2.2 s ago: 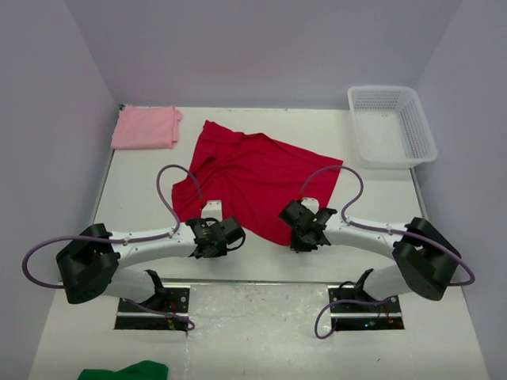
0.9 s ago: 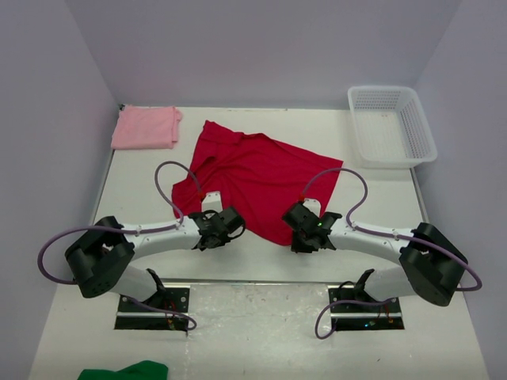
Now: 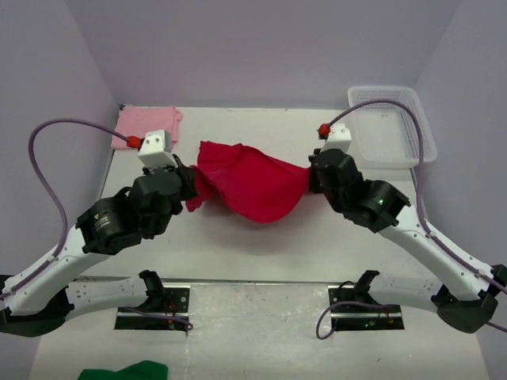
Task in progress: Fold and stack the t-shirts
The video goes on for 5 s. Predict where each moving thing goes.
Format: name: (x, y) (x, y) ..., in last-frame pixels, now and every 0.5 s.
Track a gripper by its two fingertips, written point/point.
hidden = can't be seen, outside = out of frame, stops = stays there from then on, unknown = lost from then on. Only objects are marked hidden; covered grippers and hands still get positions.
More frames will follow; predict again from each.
red t-shirt: (250, 181) (240, 155) (242, 164) (263, 142) (264, 96) (267, 110) (264, 131) (250, 113) (236, 96) (231, 170) (251, 205)
robot's left gripper: (192, 169)/(192, 169) (85, 97)/(85, 97) (68, 47)/(68, 47) outside (166, 27)/(166, 27) (152, 38)/(152, 38) (174, 37)/(174, 37) (170, 31)/(170, 31) (109, 23)/(109, 23) (112, 55)/(112, 55) (201, 129)/(201, 129)
robot's right gripper: (313, 169)/(313, 169) (397, 72)/(397, 72) (425, 70)/(425, 70) (359, 36)/(359, 36) (371, 33)/(371, 33) (374, 74)/(374, 74) (371, 65)/(371, 65) (364, 51)/(364, 51) (360, 75)/(360, 75) (359, 124)/(359, 124) (338, 170)/(338, 170)

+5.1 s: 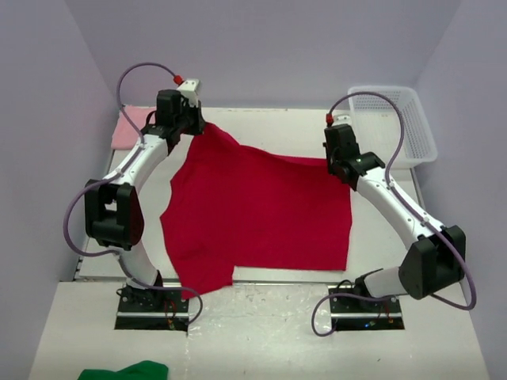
red t-shirt: (253, 208) (261, 189) (263, 190) (263, 193) (263, 197) (263, 200) stops
robot's left gripper: (205, 123)/(205, 123) (218, 112)/(218, 112) (216, 121)/(216, 121) (218, 127)/(218, 127) (216, 146)/(216, 146) (205, 145)/(205, 145) (206, 157)/(206, 157) (205, 160)/(205, 160) (203, 163)/(203, 163) (204, 168)/(204, 168) (206, 181)/(206, 181)
robot's right gripper: (339, 164)/(339, 164) (335, 140)/(335, 140) (345, 127)/(345, 127) (345, 135)/(345, 135) (348, 143)/(348, 143) (349, 162)/(349, 162) (349, 169)/(349, 169) (350, 173)/(350, 173) (351, 176)/(351, 176) (350, 178)/(350, 178) (350, 184)/(350, 184)

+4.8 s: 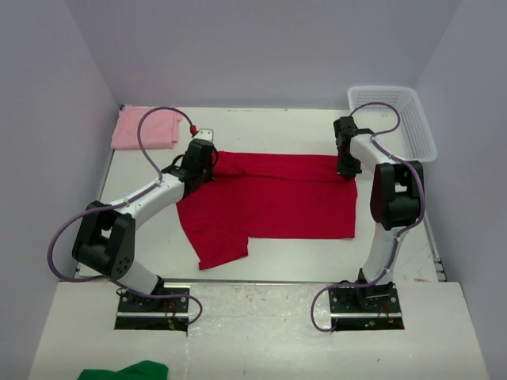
red t-shirt: (263, 203) (263, 203) (262, 203) (261, 203) (261, 203) (261, 203) (255, 203) (247, 205) stops
robot's left gripper: (204, 172)/(204, 172) (207, 190)/(210, 191) (212, 173)/(214, 173) (203, 157)/(203, 157) (204, 168)/(204, 168) (195, 175)/(195, 175) (187, 175)/(187, 175) (175, 181)/(175, 181) (175, 172)/(175, 172) (203, 167)/(203, 167) (211, 170)/(216, 169)
robot's right gripper: (350, 180)/(350, 180) (349, 187)/(350, 187) (324, 170)/(329, 170) (302, 172)/(303, 172) (265, 159)/(265, 159) (257, 199)/(257, 199) (253, 206)/(253, 206) (262, 204)/(262, 204) (296, 207)/(308, 209) (305, 209)/(305, 209) (299, 210)/(303, 211)

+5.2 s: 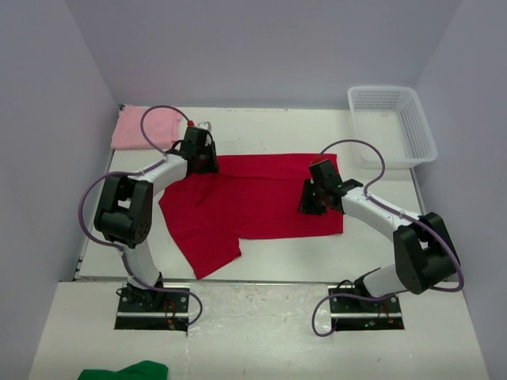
red t-shirt: (245, 205) (245, 205) (245, 205) (245, 205) (245, 205) (245, 205) (240, 207) (229, 208) stops
robot's left gripper: (213, 169)/(218, 168) (217, 172)/(219, 172) (216, 173)/(216, 173) (228, 205)/(239, 205) (242, 176)/(242, 176) (242, 195)/(242, 195) (233, 200)/(233, 200) (215, 197)/(215, 197) (216, 197)/(216, 197) (218, 198)/(218, 198) (220, 199)/(220, 199)
robot's right gripper: (298, 210)/(303, 211) (299, 209)/(302, 210) (296, 211)/(298, 211) (290, 216)/(292, 217) (299, 214)/(299, 214) (315, 210)/(315, 210) (324, 209)/(324, 209) (313, 218)/(324, 222) (309, 230)/(316, 232) (311, 233)/(312, 233) (310, 224)/(310, 224)

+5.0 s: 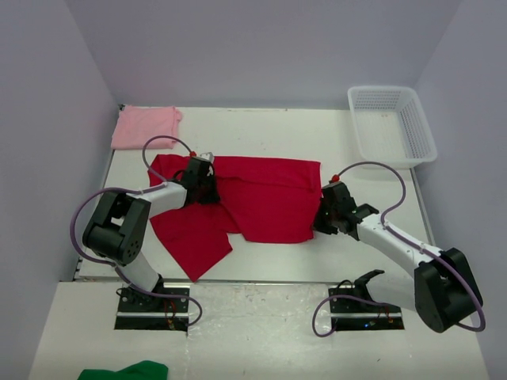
robot's left gripper: (220, 199)/(220, 199) (226, 199)/(226, 199) (231, 201)/(231, 201) (231, 201)/(231, 201) stops
robot's right gripper: (311, 227)/(311, 227) (285, 191)/(293, 193) (287, 212)/(299, 213) (287, 219)/(295, 219) (284, 215)/(291, 216) (284, 213)/(286, 213) (281, 213)/(285, 213) (280, 210)/(284, 210) (280, 205)/(286, 205) (278, 206)/(285, 205) (280, 210)/(286, 209)

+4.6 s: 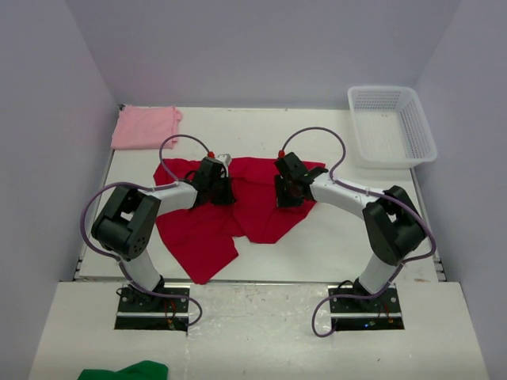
red t-shirt: (229, 207) (230, 208) (230, 208) (232, 209) (238, 212) (242, 215) (242, 215) (245, 213) (249, 211) (250, 207) (250, 207)
robot's left gripper: (235, 201)/(235, 201) (235, 201)/(235, 201) (236, 201)/(236, 201) (237, 201)/(237, 201) (240, 204)/(240, 204) (234, 215)/(236, 215) (251, 191)/(251, 191) (285, 186)/(285, 186) (303, 183)/(303, 183) (298, 178)/(298, 178) (238, 171)/(238, 171)
robot's right gripper: (278, 206)/(285, 206) (280, 209)/(286, 209) (284, 208)/(285, 208) (302, 210)/(302, 210) (323, 233)/(323, 233) (328, 240)/(328, 240) (328, 236)/(328, 236) (326, 226)/(326, 226) (325, 222)/(325, 222) (335, 214)/(335, 214) (336, 210)/(336, 210)

